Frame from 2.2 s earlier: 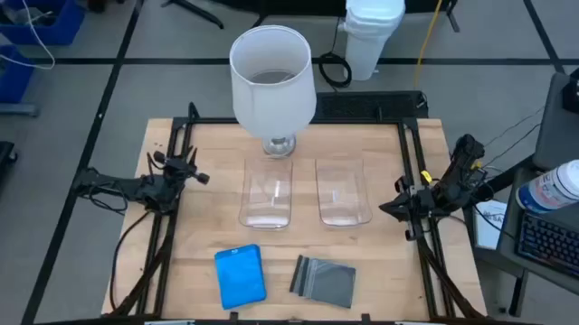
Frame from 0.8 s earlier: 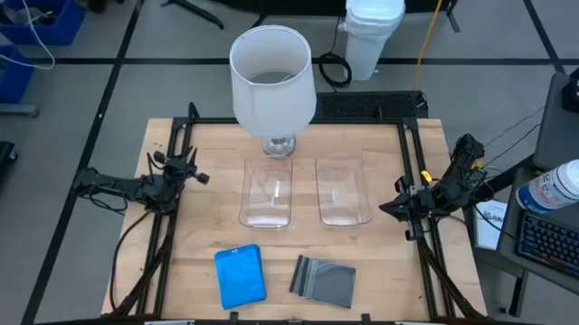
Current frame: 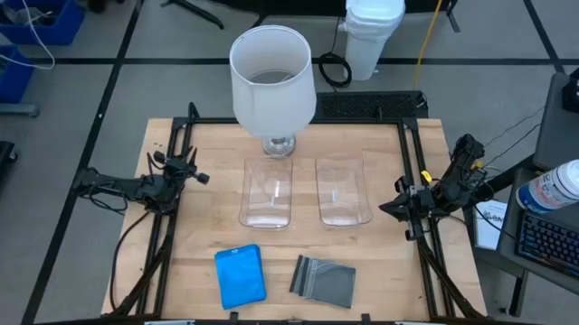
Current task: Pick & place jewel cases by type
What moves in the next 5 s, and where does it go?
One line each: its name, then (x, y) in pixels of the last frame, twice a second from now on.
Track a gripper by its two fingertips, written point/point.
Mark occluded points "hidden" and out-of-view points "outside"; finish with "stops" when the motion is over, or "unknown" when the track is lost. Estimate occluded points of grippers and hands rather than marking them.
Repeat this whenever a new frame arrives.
robot's left gripper: (194, 146)/(197, 147) (194, 146)/(197, 147) (194, 146)/(197, 147) (194, 146)/(197, 147) (196, 146)/(199, 148) (223, 203)/(222, 208) (252, 206)/(251, 210) (290, 225)/(288, 230) (289, 237)/(288, 237) (296, 272)/(296, 272) (314, 289)/(314, 290)
robot's right gripper: (378, 208)/(378, 208) (378, 208)/(378, 208) (378, 208)/(378, 208) (378, 208)/(378, 208) (378, 208)/(378, 208) (378, 208)/(378, 208) (378, 208)/(378, 208) (378, 208)/(378, 208) (380, 206)/(380, 206) (363, 235)/(363, 235) (369, 272)/(369, 272)

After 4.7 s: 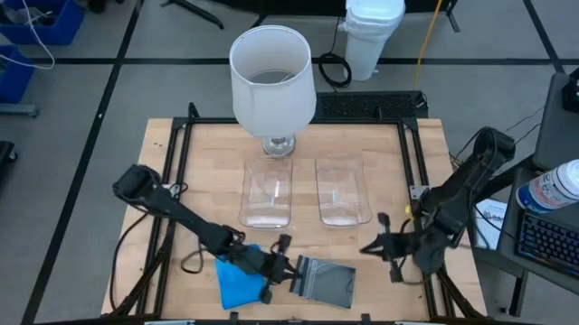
robot's left gripper: (304, 278)/(304, 278) (316, 293)/(316, 294) (315, 291)/(315, 291) (314, 289)/(313, 291) (310, 287)/(309, 288) (311, 280)/(311, 281) (311, 280)/(310, 280) (312, 277)/(312, 277) stops
robot's right gripper: (360, 254)/(360, 254) (373, 268)/(373, 268) (369, 273)/(370, 269) (358, 277)/(361, 271) (355, 273)/(358, 267) (354, 275)/(357, 269) (350, 275)/(353, 270) (351, 276)/(354, 271) (356, 281)/(357, 277) (358, 282)/(360, 278) (359, 283)/(360, 282)

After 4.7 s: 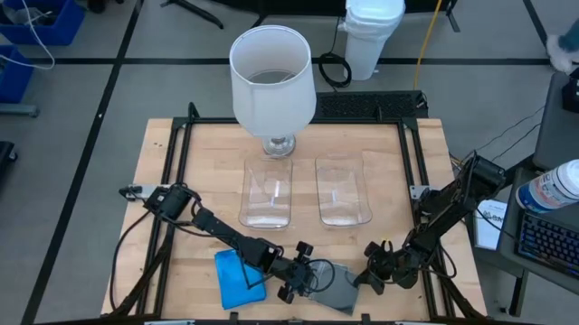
robot's left gripper: (314, 276)/(313, 278) (314, 276)/(314, 278) (315, 275)/(314, 277) (301, 311)/(300, 313) (308, 303)/(307, 306) (313, 311)/(312, 313) (326, 291)/(325, 293) (324, 283)/(323, 285) stops
robot's right gripper: (359, 283)/(360, 280) (358, 283)/(358, 283) (357, 281)/(357, 281) (358, 276)/(358, 276) (364, 280)/(364, 280) (373, 287)/(373, 287) (369, 291)/(369, 291) (370, 291)/(370, 291) (366, 290)/(367, 288) (359, 285)/(363, 281) (355, 286)/(357, 284)

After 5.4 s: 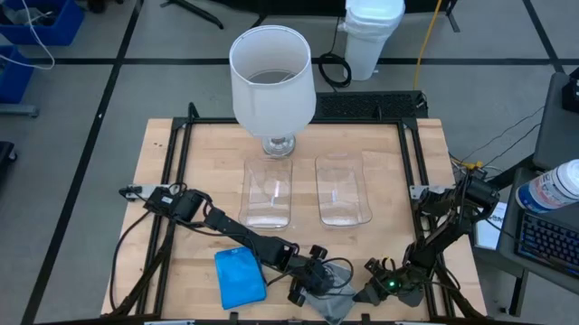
gray zip pouch: (328, 295) (328, 296) (327, 296) (333, 280) (340, 273) (346, 226) (346, 199) (343, 193) (343, 199) stops
robot's left gripper: (324, 282)/(323, 284) (324, 282)/(323, 284) (318, 279)/(317, 281) (296, 285)/(295, 287) (292, 287)/(291, 289) (296, 288)/(294, 290) (301, 278)/(300, 279) (300, 272)/(298, 274) stops
robot's right gripper: (354, 284)/(356, 282) (355, 283)/(355, 283) (354, 285)/(354, 285) (357, 281)/(357, 280) (364, 270)/(364, 270) (376, 213)/(376, 212) (367, 184)/(367, 183) (359, 179)/(360, 178) (359, 188)/(359, 187) (361, 194)/(361, 194) (361, 188)/(361, 184)

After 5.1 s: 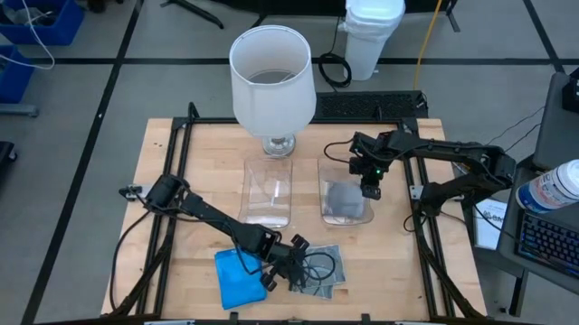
robot's left gripper: (299, 270)/(297, 271) (299, 270)/(298, 272) (284, 257)/(283, 259) (224, 254)/(224, 257) (209, 275)/(209, 278) (210, 271)/(210, 273) (213, 268)/(213, 270) (215, 267)/(215, 269) (218, 265)/(218, 268) (223, 263)/(223, 265) (226, 265)/(226, 267)
robot's right gripper: (361, 188)/(361, 184) (356, 182)/(356, 175) (342, 184)/(342, 183) (321, 254)/(321, 254) (283, 281)/(283, 281) (272, 278)/(272, 278) (276, 268)/(276, 268) stops

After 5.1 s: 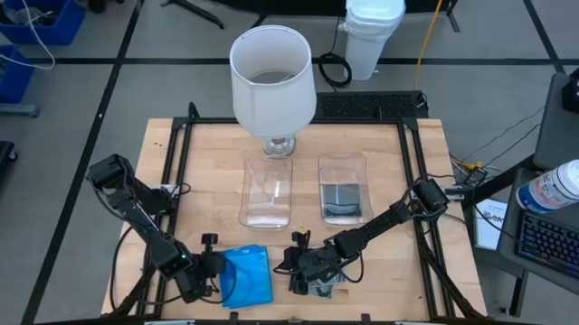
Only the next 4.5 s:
robot's left gripper: (227, 264)/(226, 266) (224, 276)/(223, 278) (233, 264)/(233, 266) (238, 266)/(237, 268) stops
robot's right gripper: (278, 267)/(278, 267) (278, 267)/(278, 267) (278, 267)/(278, 267) (281, 278)/(281, 278) (280, 294)/(280, 292) (275, 281)/(279, 275) (275, 291)/(280, 286) (271, 292)/(276, 288) (272, 297)/(278, 293) (268, 301)/(274, 297)

